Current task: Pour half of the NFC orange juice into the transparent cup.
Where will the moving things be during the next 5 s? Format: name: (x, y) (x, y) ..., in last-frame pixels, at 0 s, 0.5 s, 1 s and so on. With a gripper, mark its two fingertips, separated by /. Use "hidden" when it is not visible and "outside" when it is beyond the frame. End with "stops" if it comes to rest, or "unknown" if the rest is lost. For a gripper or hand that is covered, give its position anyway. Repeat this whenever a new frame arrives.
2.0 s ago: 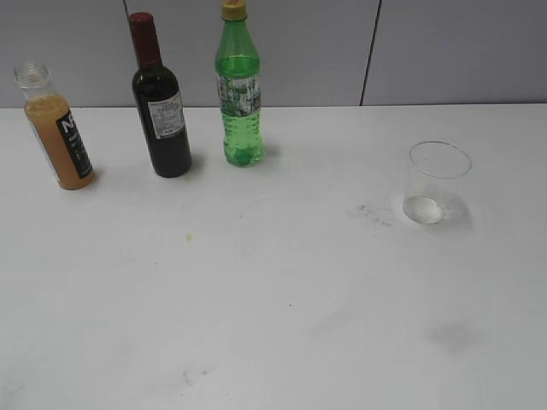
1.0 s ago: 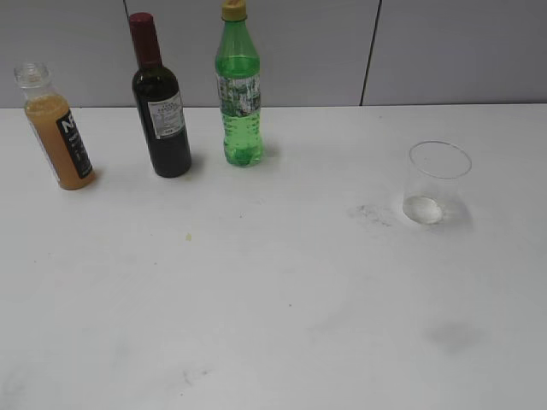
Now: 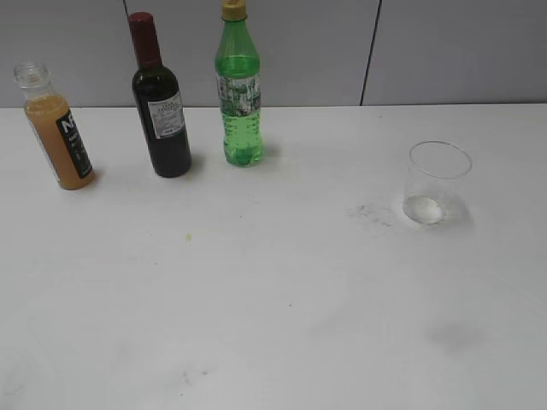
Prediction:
transparent cup: (432, 184) (432, 184) (432, 184) (432, 184) (432, 184) (432, 184) (432, 184) (432, 184) (432, 183) (431, 182) (355, 184)
robot's right gripper: outside outside outside (495, 112)/outside (440, 176)/(491, 167) (424, 220)/(471, 213) (414, 203)/(460, 197) (405, 192)/(448, 187) (401, 197)/(441, 192) (398, 199)/(432, 193) (332, 216)/(354, 191)

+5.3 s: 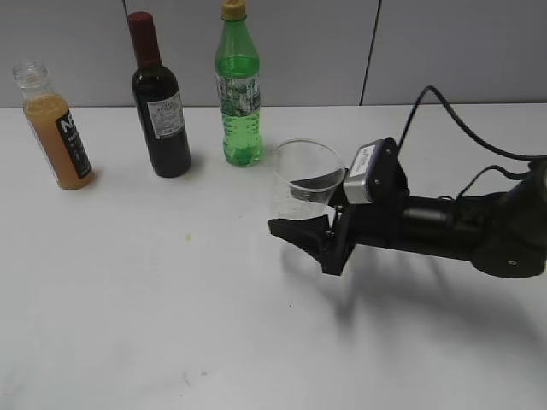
transparent cup: (304, 186) (260, 215) (215, 244) (220, 239) (225, 233) stops
robot's right gripper: (268, 223)/(284, 190) (192, 240)/(206, 201) (198, 280)/(207, 242) (205, 279)/(215, 241) (237, 284)/(245, 242) (273, 230)/(284, 192) (399, 88)/(431, 48) (513, 79)/outside outside outside outside

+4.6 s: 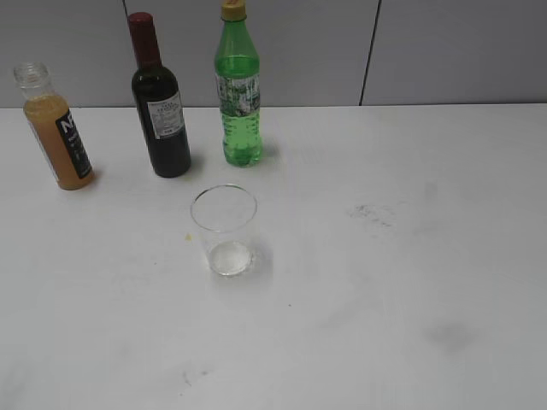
robot's left gripper: outside outside outside outside outside outside outside outside outside outside outside/(31, 125)

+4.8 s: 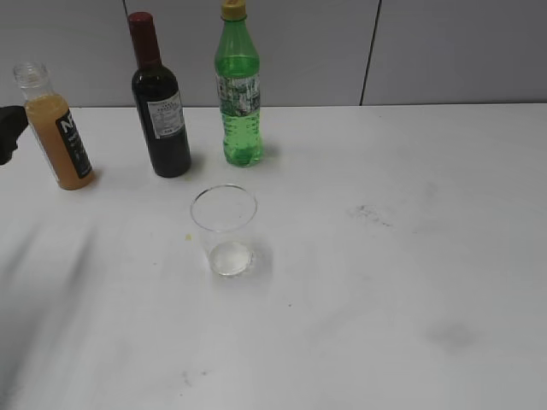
NFC orange juice bottle: (56, 131) (56, 131) (56, 131) (55, 130) (51, 129) (36, 127) (45, 129) (102, 148) (108, 164) (110, 175) (112, 177)
robot's left gripper: outside/(20, 114) outside/(43, 130) (23, 149)/(73, 149) (41, 135)/(87, 135) (46, 134)/(79, 132) (22, 138)/(59, 140) (31, 118)/(75, 135) (85, 140)/(119, 170) (93, 145)/(118, 181) (97, 156)/(117, 194) (100, 152)/(116, 192)

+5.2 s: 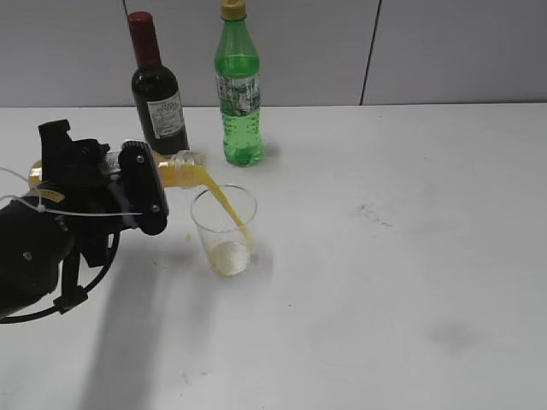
NFC orange juice bottle: (113, 173) (112, 173) (112, 172) (113, 171) (114, 169) (112, 167) (110, 155) (111, 152) (118, 145) (93, 116) (44, 118)
robot's left gripper: (102, 152)/(114, 192) (103, 151)/(113, 191) (103, 150)/(112, 191) (103, 149)/(112, 190) (107, 148)/(115, 188) (104, 144)/(112, 184) (101, 128)/(110, 169) (103, 125)/(111, 165) (103, 133)/(138, 162) (88, 120)/(129, 128) (27, 119)/(65, 119)

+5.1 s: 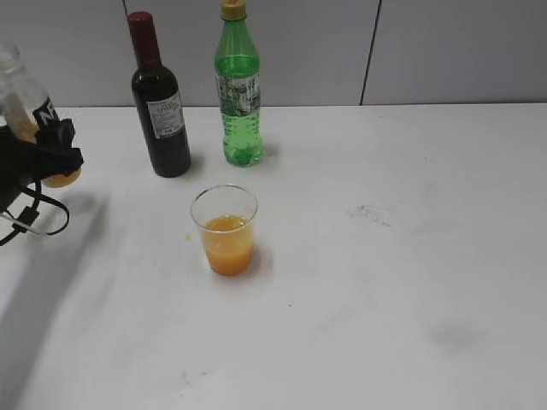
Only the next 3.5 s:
NFC orange juice bottle: (36, 120) (66, 133) (71, 134) stops
robot's left gripper: (32, 128)/(70, 128) (65, 136)/(99, 137) (59, 144)/(100, 145) (10, 124)/(65, 126) (5, 102)/(59, 109) outside outside outside

